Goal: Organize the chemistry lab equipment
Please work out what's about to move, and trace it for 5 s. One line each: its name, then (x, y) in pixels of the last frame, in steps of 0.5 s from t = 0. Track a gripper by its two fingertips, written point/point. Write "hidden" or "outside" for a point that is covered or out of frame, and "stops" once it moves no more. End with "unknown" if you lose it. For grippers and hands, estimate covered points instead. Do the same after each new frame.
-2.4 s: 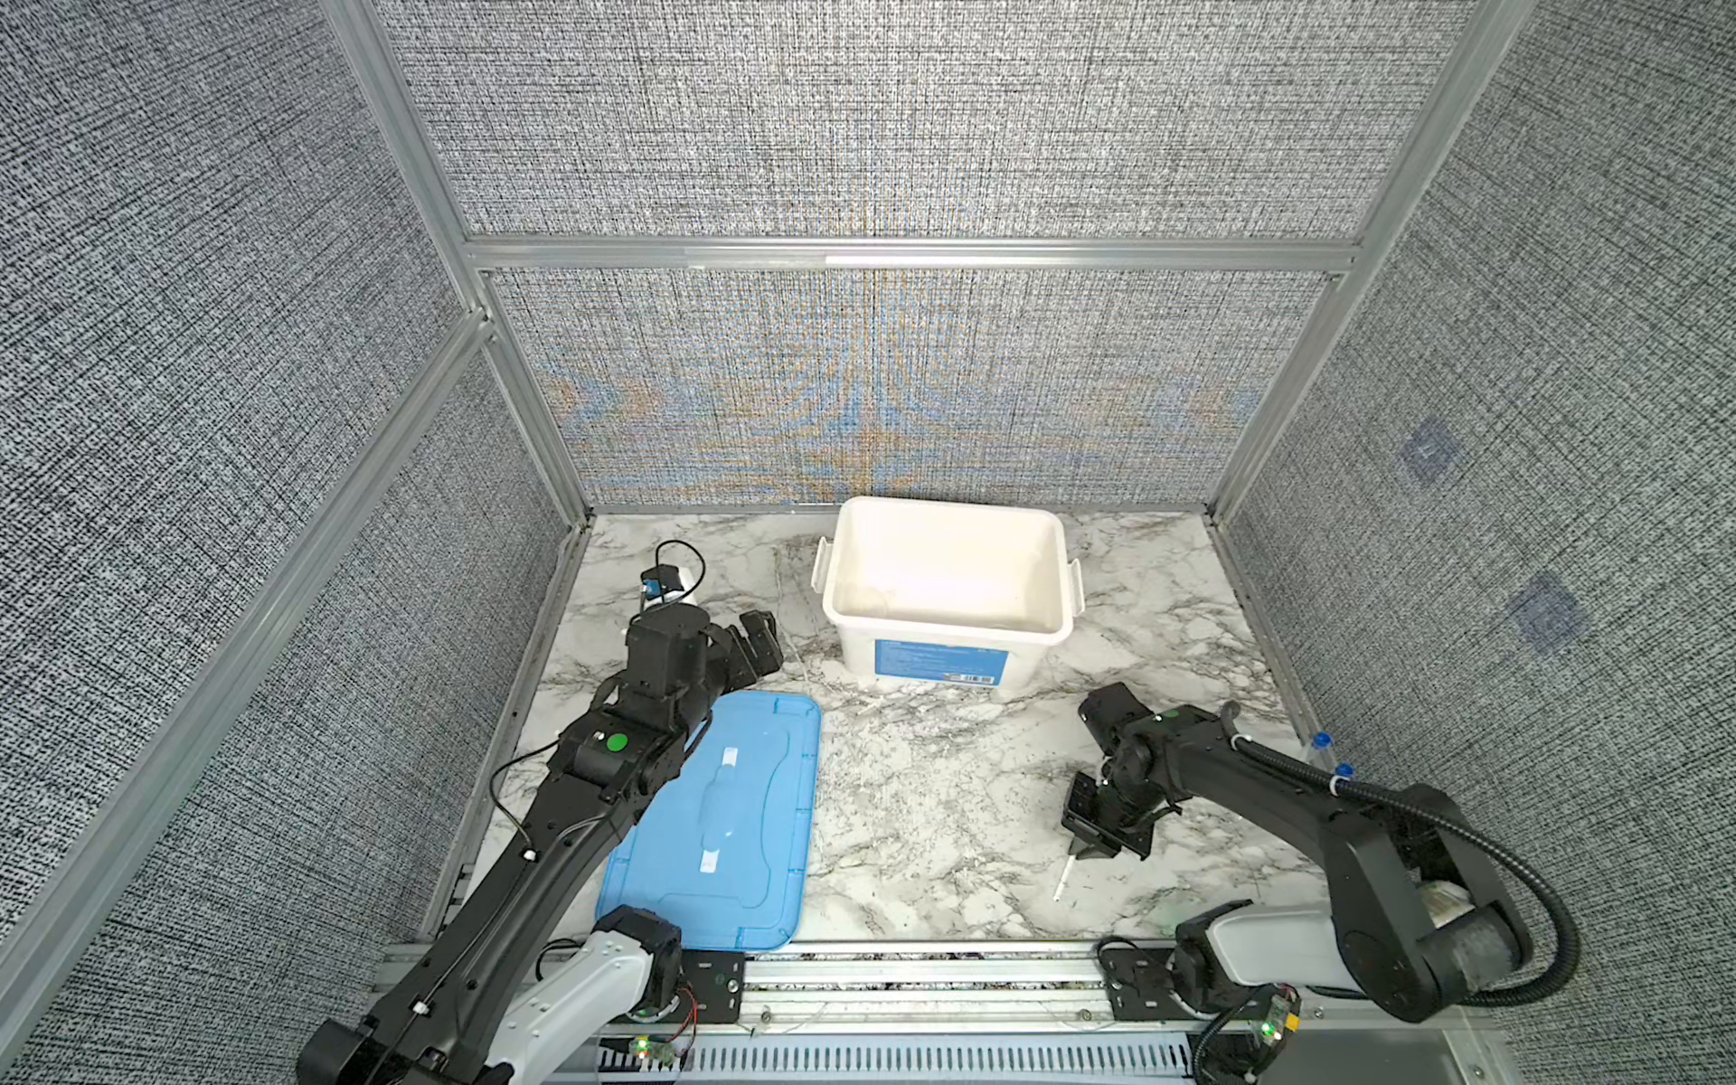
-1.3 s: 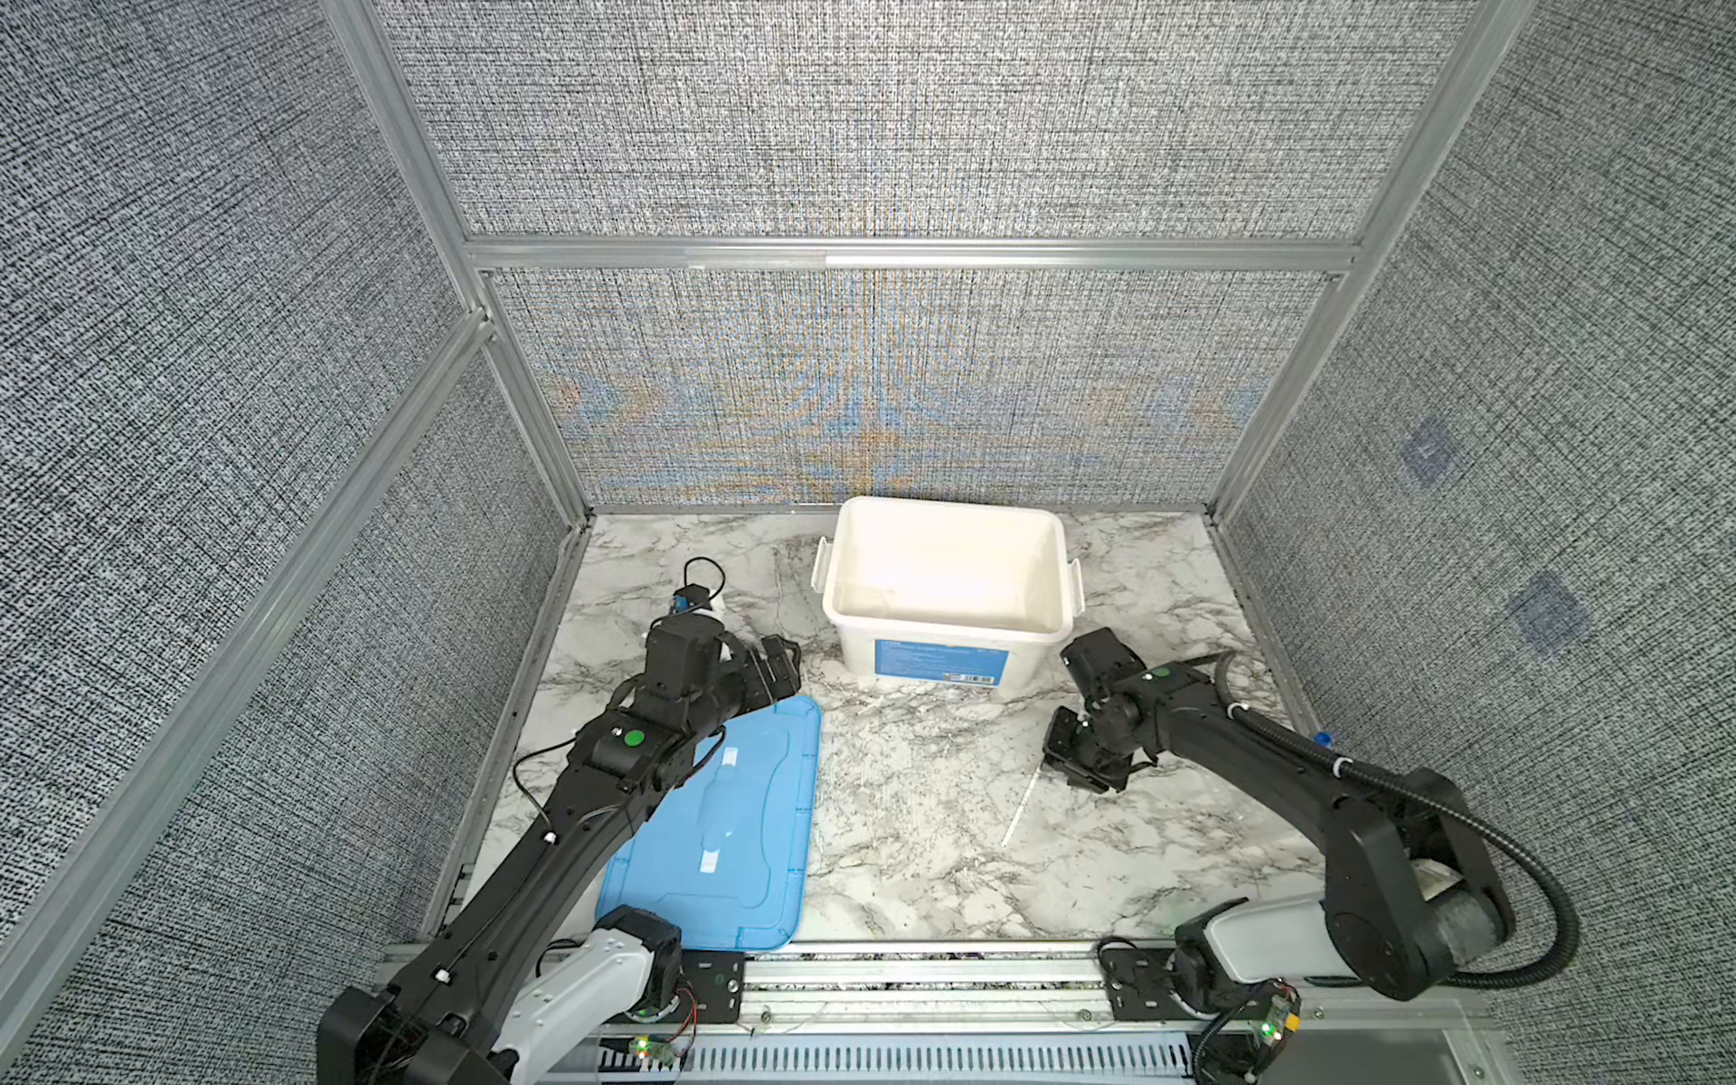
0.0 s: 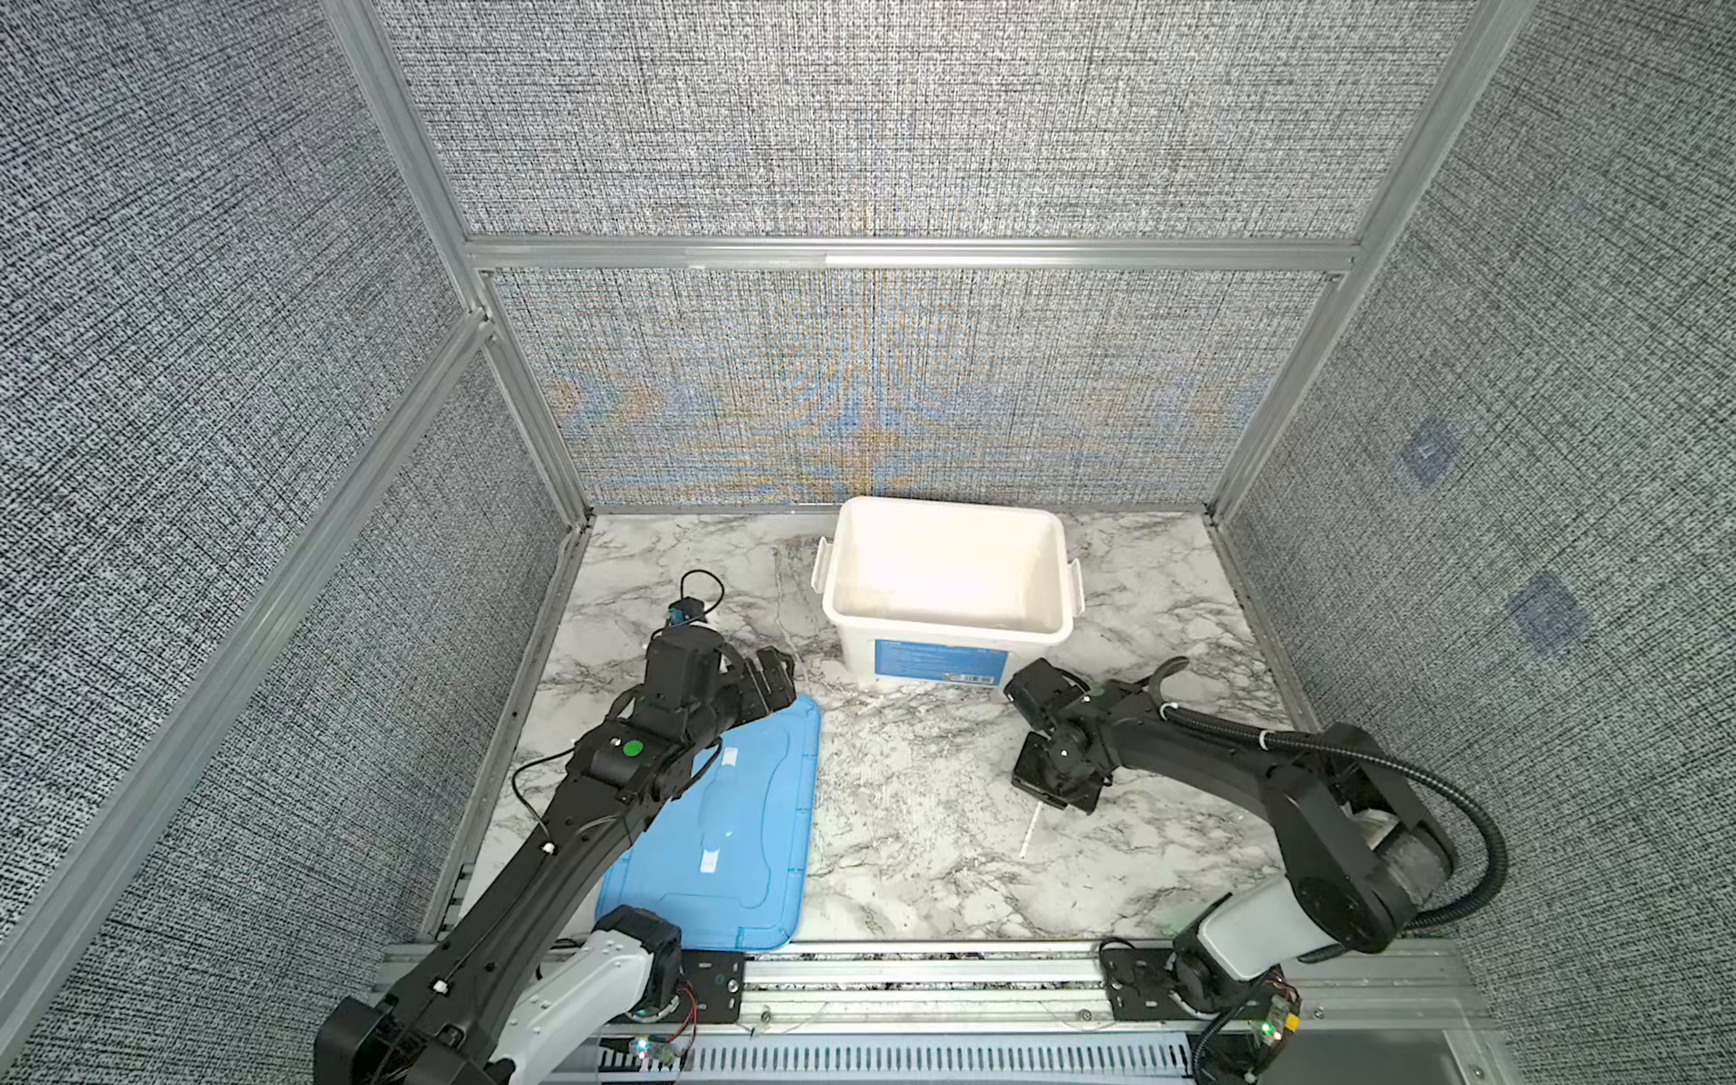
thin white rod: (1039, 808) (1032, 793) (1013, 785) (985, 786) (963, 781) (958, 770) (955, 762) (966, 725) (979, 642) (998, 579) (1008, 564)
robot's left gripper: (726, 685)/(789, 661) (783, 677)/(841, 666) (879, 775)/(928, 783) (917, 820)/(965, 830) (934, 819)/(963, 826) (945, 816)/(954, 819) (936, 807)/(940, 808) (939, 775)/(943, 776) (943, 688)/(947, 689) (972, 635)/(975, 636) (983, 622)/(986, 623)
robot's right gripper: (1041, 801)/(1042, 802) (1033, 795)/(1034, 796) (1021, 800)/(1022, 800) (978, 773)/(979, 774) (948, 770)/(949, 771) (942, 765)/(942, 766) (991, 762)/(996, 769) (1059, 714)/(1082, 734) (1071, 627)/(1120, 641) (1000, 555)/(1025, 583) (972, 564)/(974, 571)

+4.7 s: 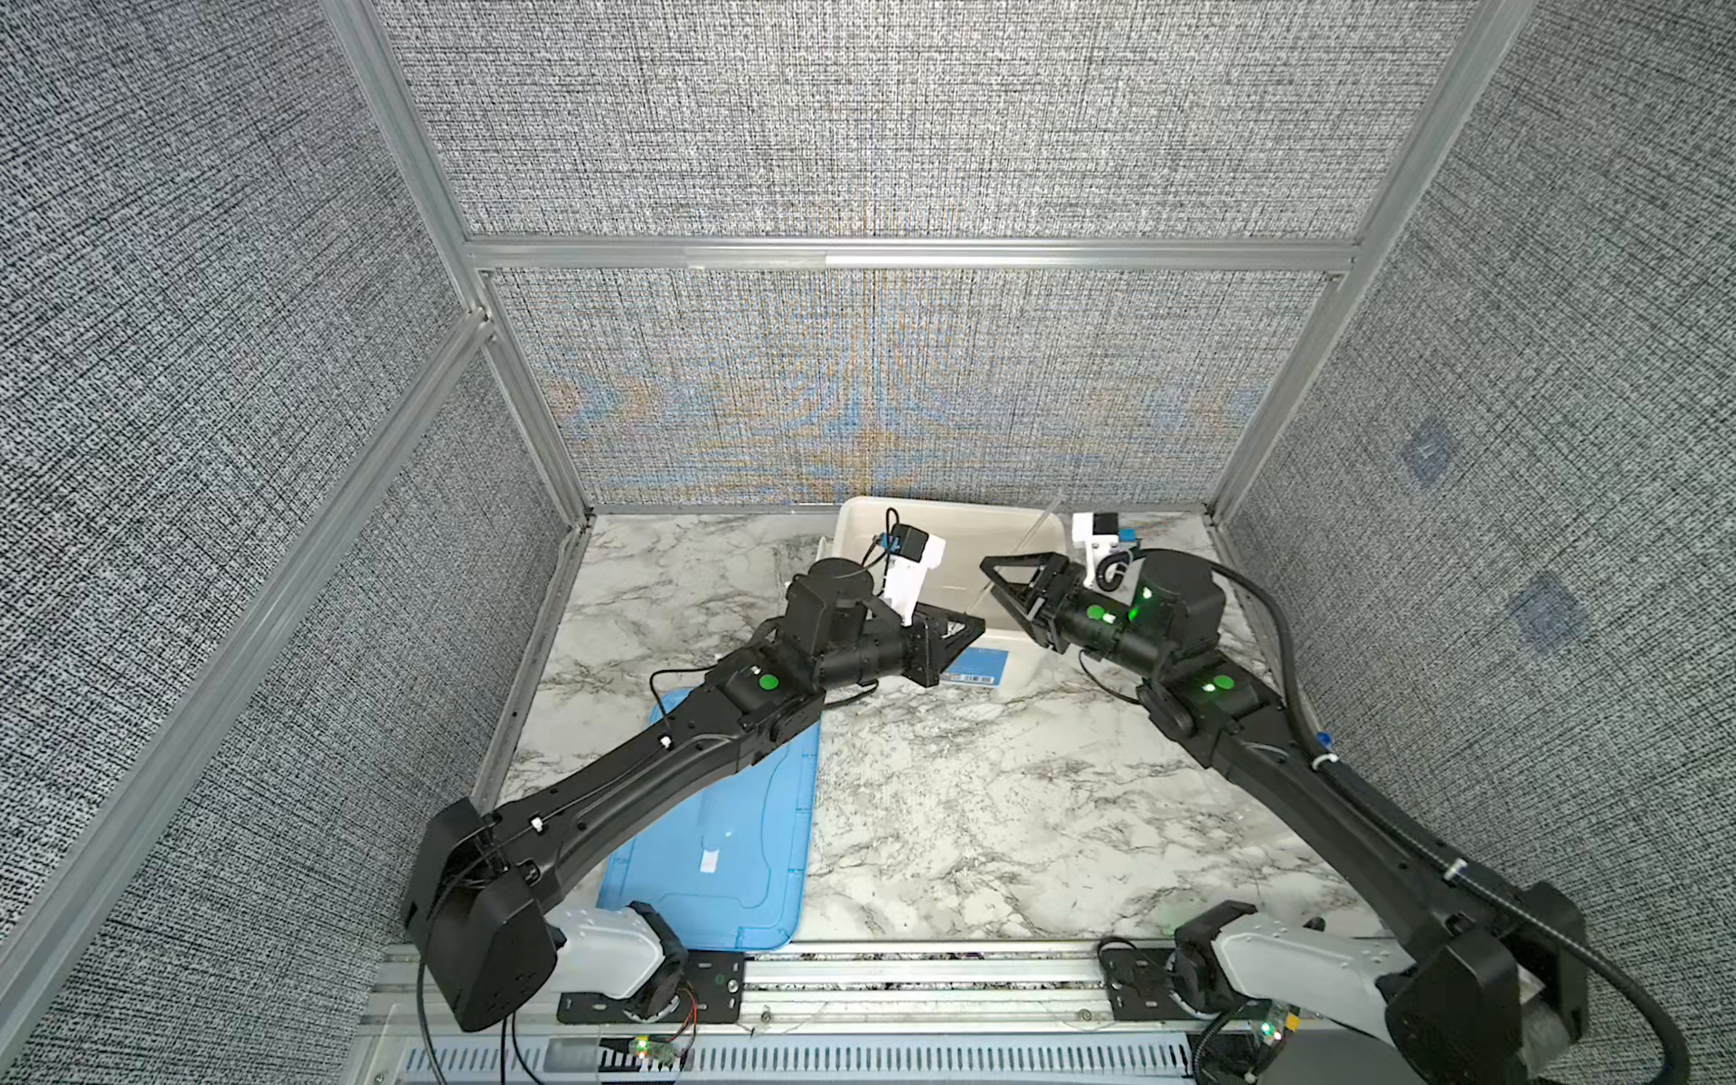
thin white rod: (1006, 567) (1009, 561) (1001, 499) (949, 515) (936, 537) hidden hidden hidden hidden hidden hidden
robot's left gripper: (978, 624)/(982, 625) (979, 621)/(982, 622) (915, 625)/(942, 627) (780, 630)/(832, 619) (712, 652)/(773, 631) (680, 690)/(736, 652) (661, 721)/(711, 674) (635, 767)/(683, 707) (619, 784)/(666, 719) (599, 799)/(649, 733) (597, 822)/(643, 755)
robot's right gripper: (984, 561)/(993, 584) (971, 565)/(971, 566) (966, 534)/(967, 535) (947, 553)/(949, 552) (952, 571)/(952, 570) (965, 568)/(965, 566) (957, 582)/(957, 580) (954, 586)/(955, 576) (954, 564)/(956, 552) (945, 546)/(951, 531) (893, 623)/(895, 598)

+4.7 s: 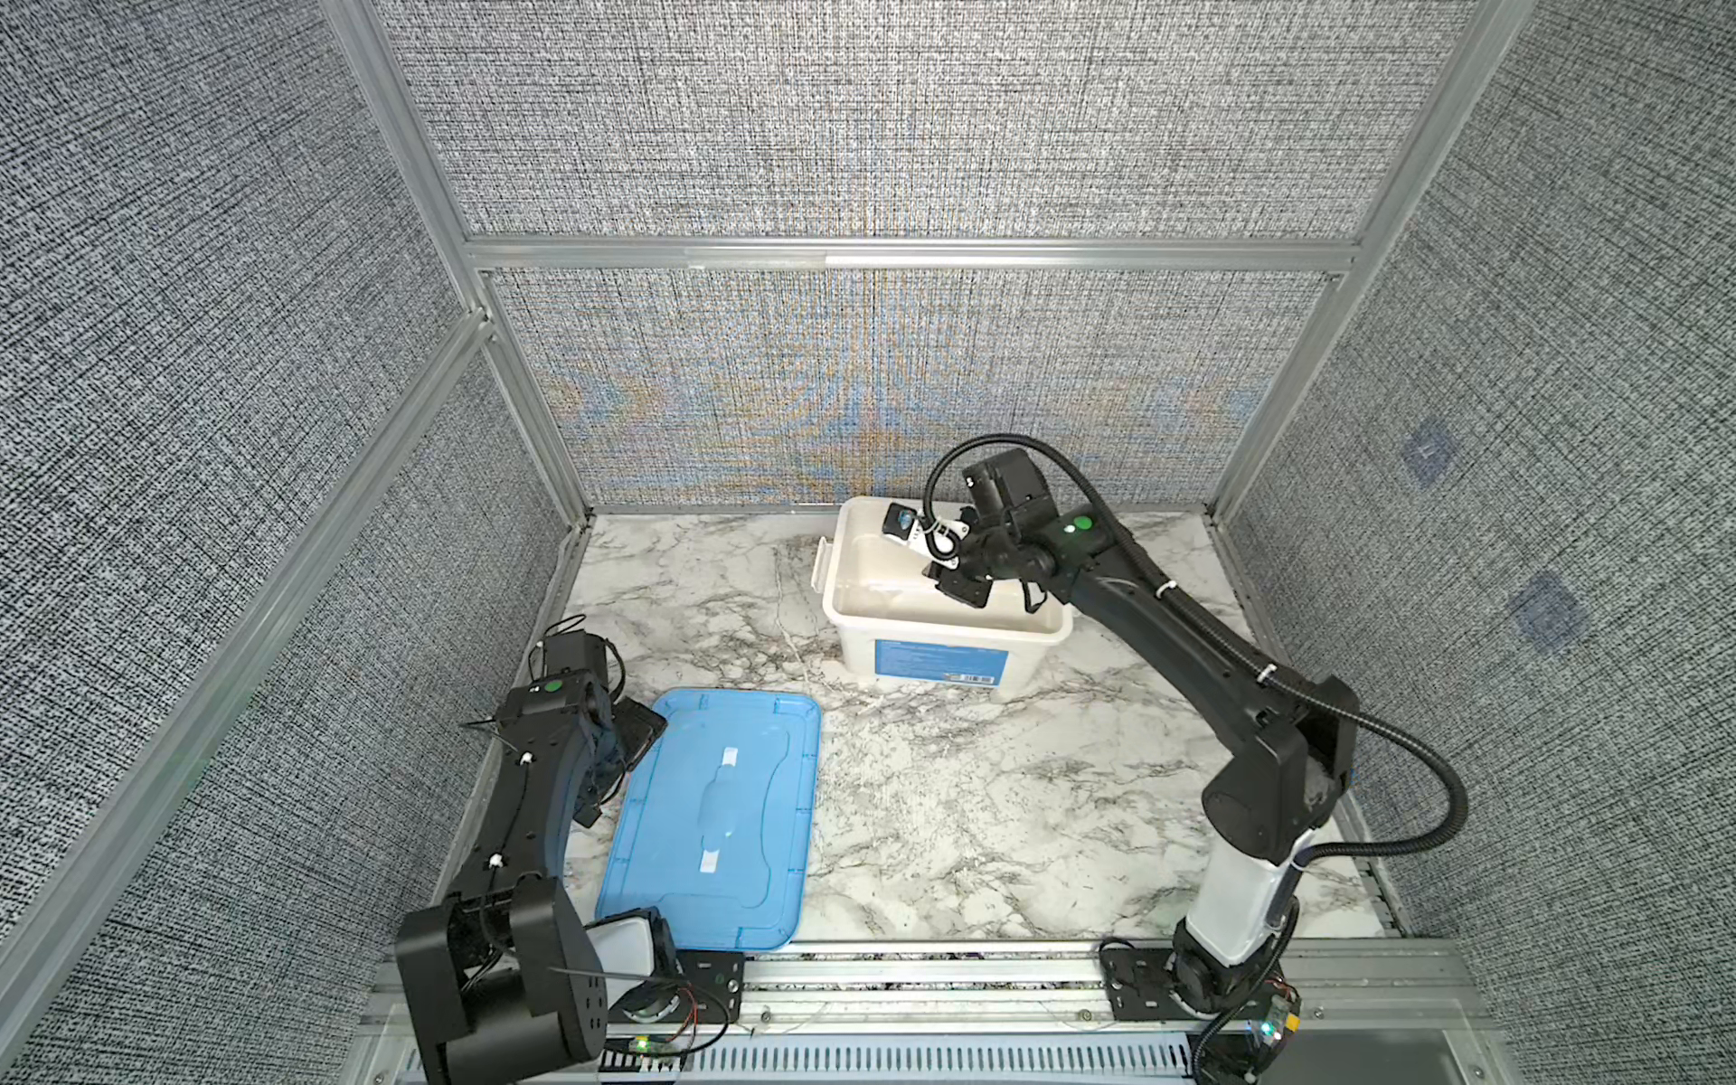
blue plastic lid: (716, 814) (716, 814) (716, 814) (707, 809) (703, 804) (703, 803) (703, 801) (690, 784) (686, 753) (689, 709) (711, 678)
robot's left gripper: (596, 806)/(646, 741) (600, 819)/(643, 751) (620, 812)/(656, 753) (634, 819)/(667, 761) (645, 831)/(671, 784) (647, 834)/(669, 784) (649, 827)/(674, 768) (617, 756)/(649, 686) (584, 707)/(625, 637) (558, 647)/(611, 584) (569, 605)/(625, 553)
robot's right gripper: (927, 571)/(933, 552) (849, 705)/(842, 674) (817, 870)/(798, 829) (789, 905)/(770, 868) (771, 894)/(755, 862) (760, 874)/(745, 847) (752, 857)/(742, 843) (731, 830)/(725, 821) (711, 793)/(709, 784) (719, 746)/(720, 733) (748, 716)/(750, 705)

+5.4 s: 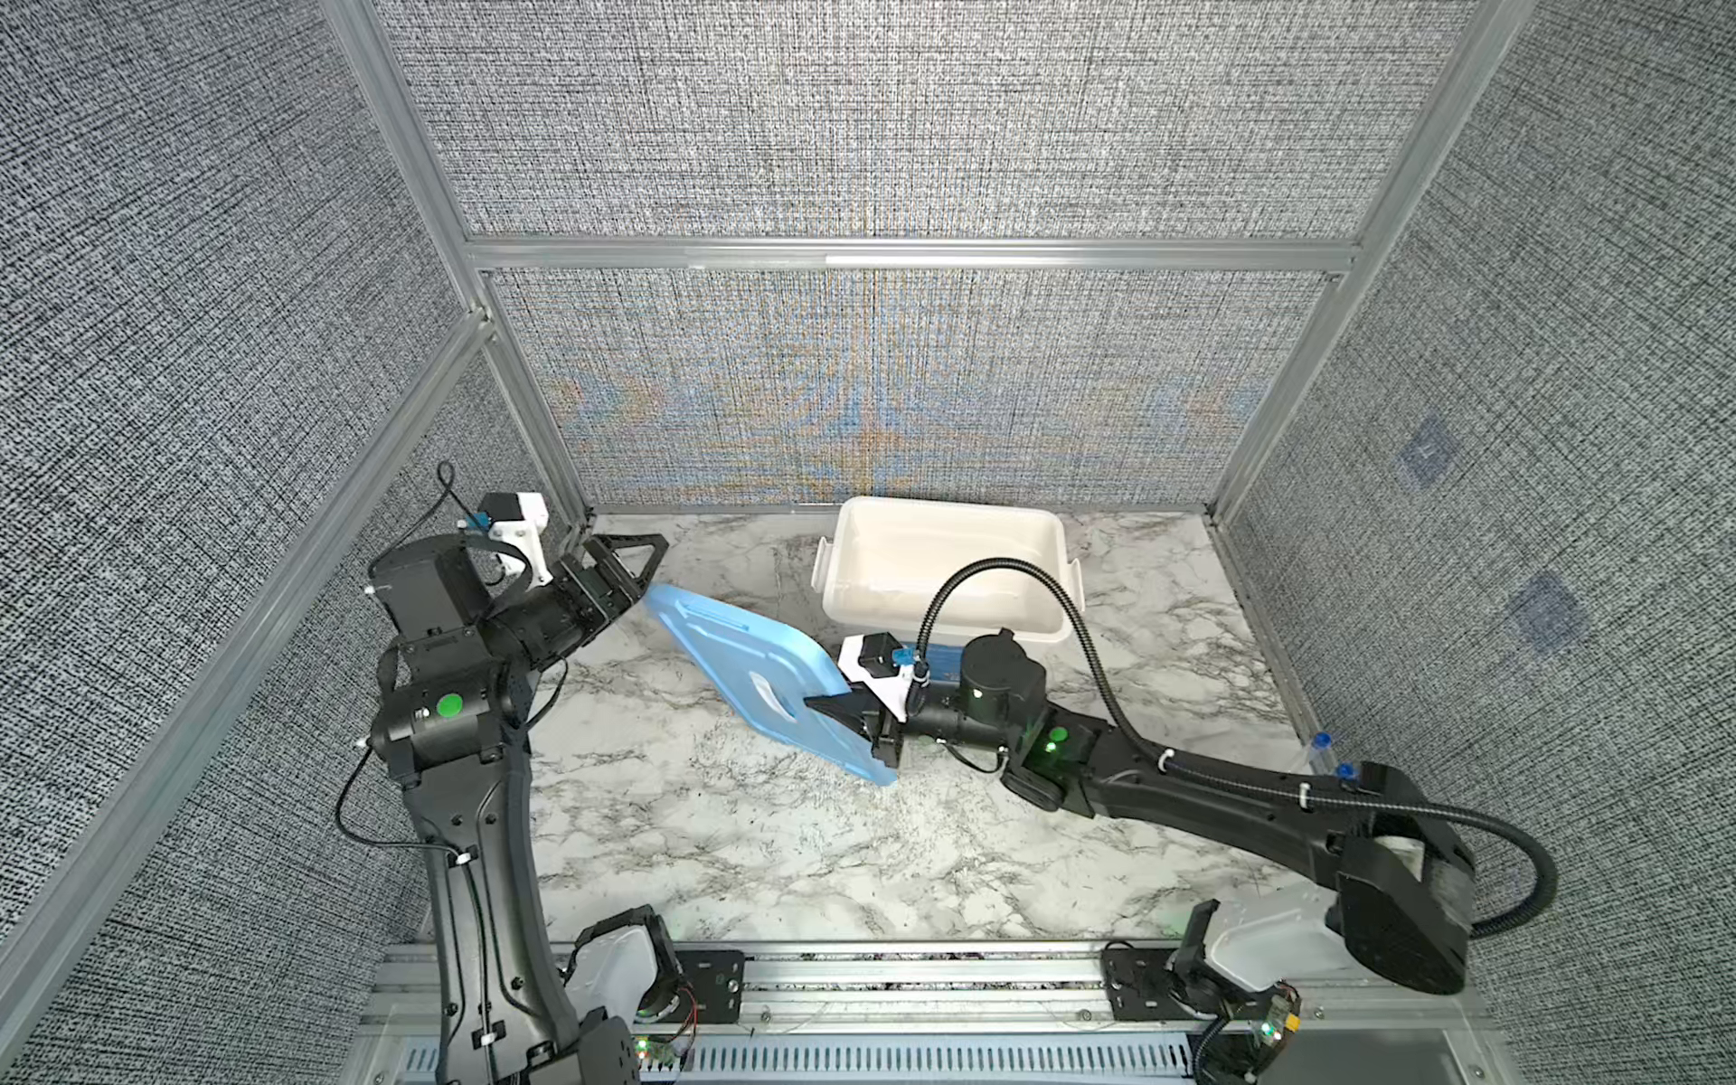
blue plastic lid: (776, 686) (850, 709) (873, 751) (888, 770) (903, 788) (897, 715) (914, 628) (957, 580) (971, 545) (962, 542) (949, 560)
robot's left gripper: (626, 577)/(663, 542) (753, 585)/(793, 587) (815, 629)/(848, 666) (846, 682)/(860, 724) (858, 717)/(860, 725) (856, 692)/(860, 700) (858, 590)/(862, 593) (881, 532)/(885, 531) (892, 490)/(894, 487) (883, 494)/(884, 490) (863, 524)/(866, 517)
robot's right gripper: (805, 698)/(808, 689) (888, 704)/(889, 696) (926, 723)/(924, 716) (934, 737)/(931, 730) (935, 737)/(932, 729) (946, 692)/(954, 651) (989, 655)/(1008, 616) (1009, 642)/(1052, 595) (1072, 597)/(1121, 601) (1076, 584)/(1114, 598) (1060, 587)/(1097, 601)

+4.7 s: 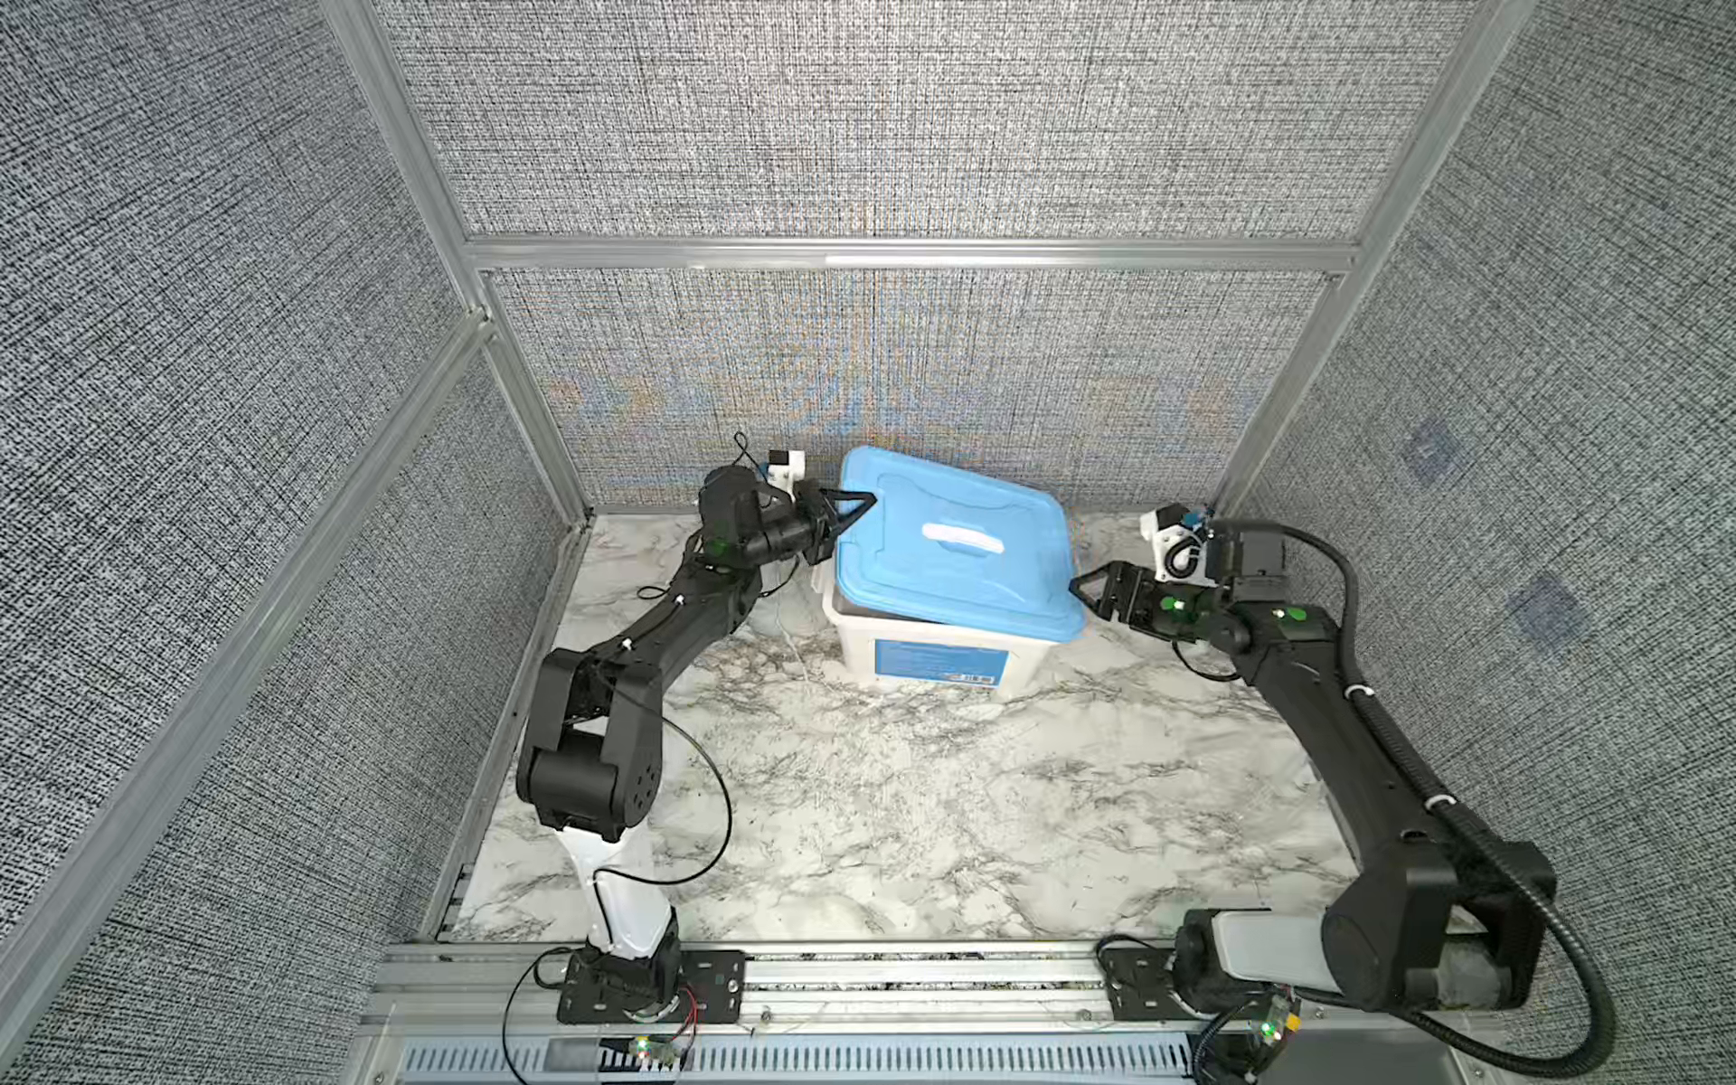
blue plastic lid: (958, 545) (944, 565) (930, 567) (928, 571) stops
robot's left gripper: (872, 502)/(873, 497) (845, 536)/(849, 526) (829, 545)/(837, 534) (825, 554)/(835, 545) (818, 560)/(834, 549) (815, 566)/(836, 553) (820, 564)/(838, 552) (829, 556)/(846, 545) (831, 541)/(848, 530) (825, 554)/(842, 545) (819, 554)/(837, 546)
robot's right gripper: (1072, 585)/(1109, 599) (1053, 588)/(1090, 600) (1046, 588)/(1080, 595) (1043, 585)/(1077, 592) (1030, 603)/(1064, 609) (1027, 617)/(1062, 623) (1020, 620)/(1053, 626) (1021, 616)/(1053, 622) (1026, 609)/(1059, 614) (1044, 608)/(1081, 616) (1037, 626)/(1069, 642)

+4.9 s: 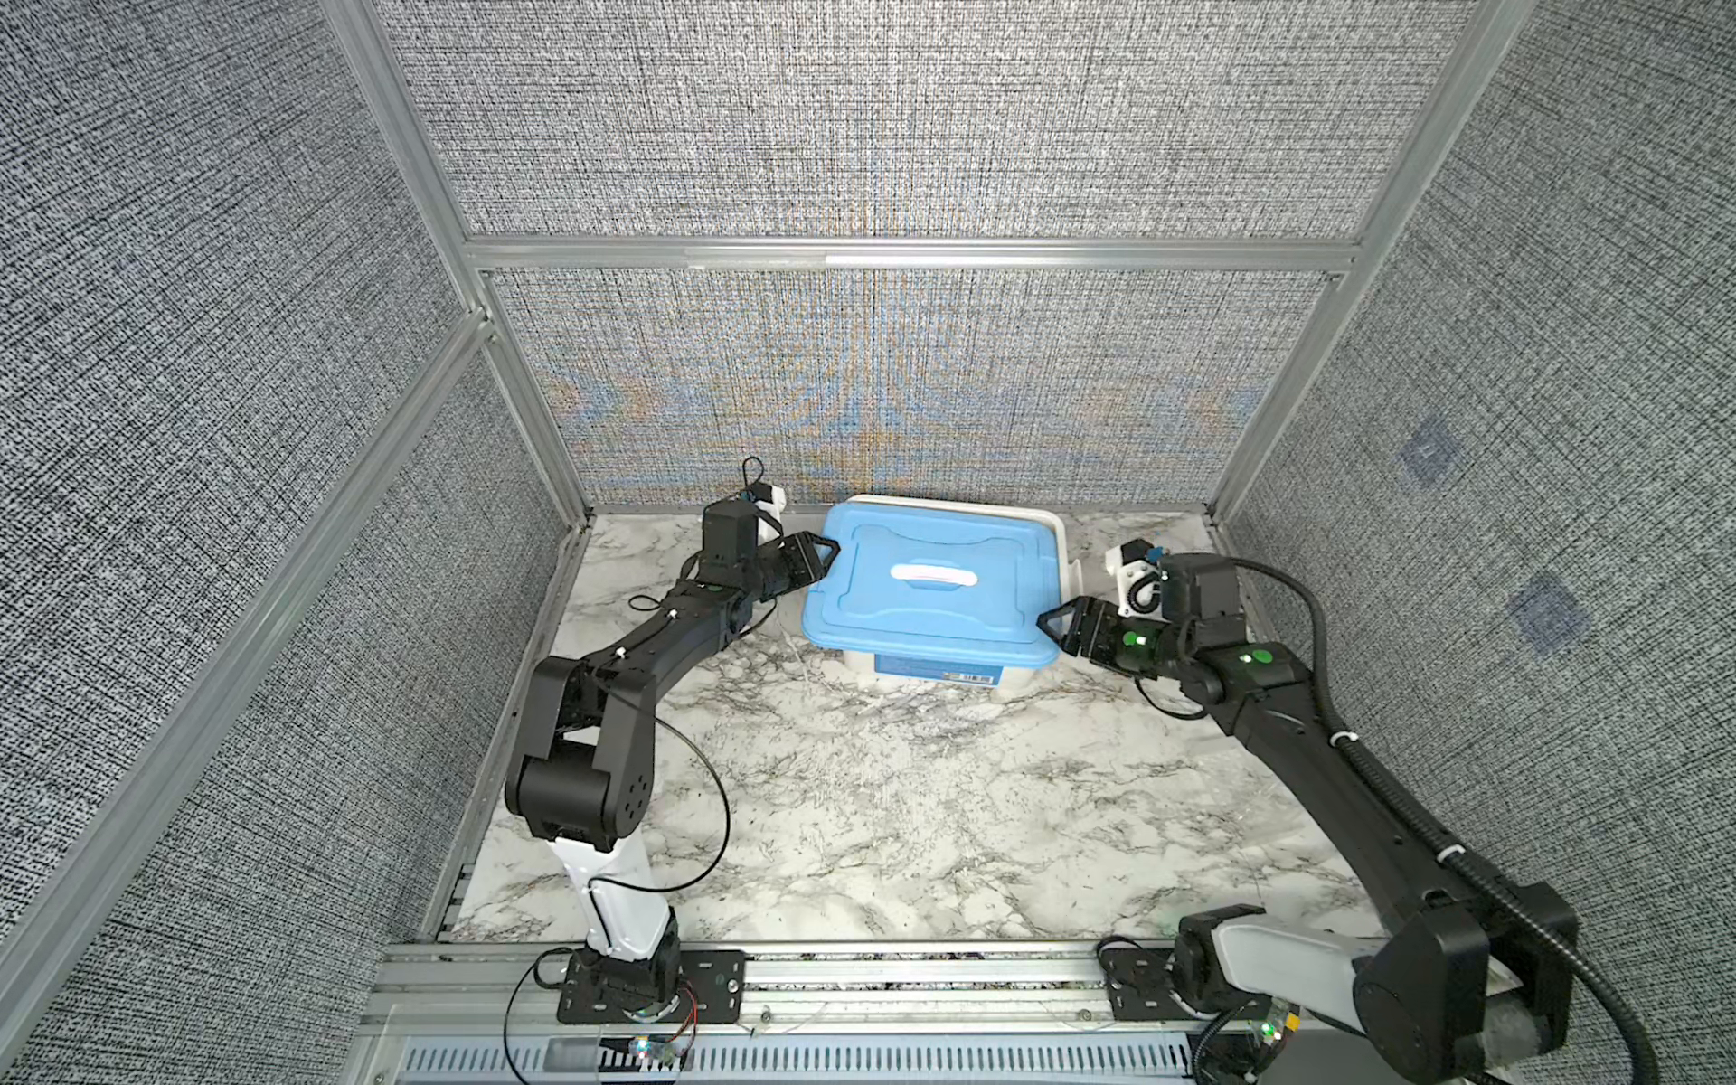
blue plastic lid: (933, 583) (930, 583) (939, 576) (948, 568) (954, 571) (957, 561) (963, 558) stops
robot's right gripper: (1039, 620)/(1071, 634) (1019, 636)/(1042, 656) (1023, 634)/(1035, 644) (1049, 613)/(1059, 622) (1059, 625)/(1070, 635) (1067, 601)/(1078, 611) (1072, 598)/(1081, 609) (1076, 599)/(1084, 610) (1086, 588)/(1092, 598) (1080, 583)/(1085, 592) (1085, 574)/(1089, 583)

